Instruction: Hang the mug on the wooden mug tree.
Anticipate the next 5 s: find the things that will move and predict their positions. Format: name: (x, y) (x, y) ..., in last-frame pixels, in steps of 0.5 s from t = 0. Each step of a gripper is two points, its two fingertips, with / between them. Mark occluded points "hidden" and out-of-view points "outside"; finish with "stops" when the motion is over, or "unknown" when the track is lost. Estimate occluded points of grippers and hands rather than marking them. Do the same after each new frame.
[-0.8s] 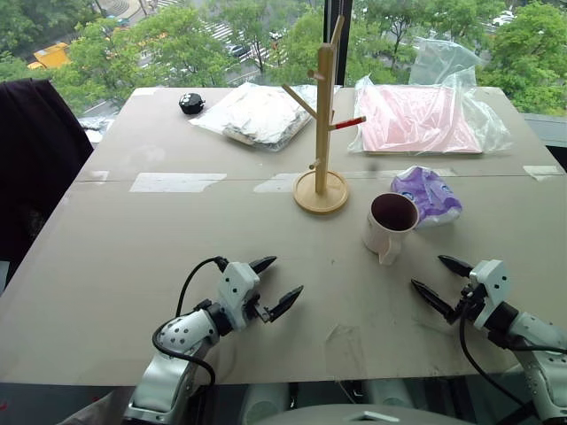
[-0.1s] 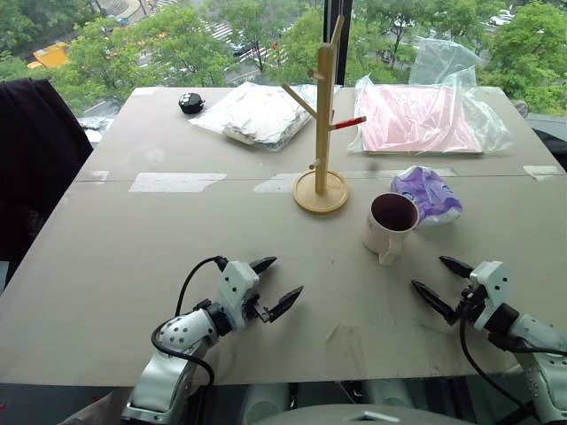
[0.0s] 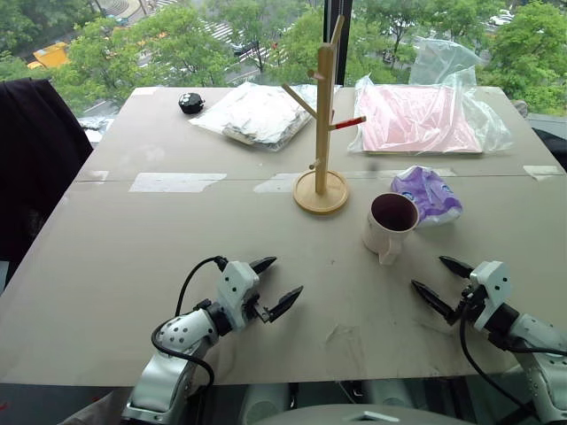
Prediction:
pale pink mug: (390, 227) (391, 225) (390, 223) (391, 225) (397, 211) (409, 146) (394, 98) (377, 90) (374, 83) (364, 96) (358, 119)
wooden mug tree: (323, 129) (325, 128) (326, 127) (327, 127) (328, 127) (327, 126) (327, 125) (328, 124) (329, 124) (330, 125) (333, 116)
left gripper: (276, 257)/(303, 286) (285, 256)/(307, 290) (298, 251)/(311, 295) (304, 246)/(313, 295) (311, 221)/(324, 271) (314, 187)/(336, 231) (307, 172)/(337, 210) (303, 169)/(335, 207) (299, 166)/(333, 204) (294, 161)/(329, 197) (294, 161)/(329, 196)
right gripper: (439, 257)/(411, 281) (414, 257)/(390, 284) (390, 253)/(369, 282) (370, 251)/(356, 272) (367, 235)/(363, 245) (383, 179)/(382, 184) (376, 140)/(375, 145) (360, 134)/(359, 139) (355, 127)/(354, 133) (354, 119)/(351, 136) (363, 99)/(359, 139)

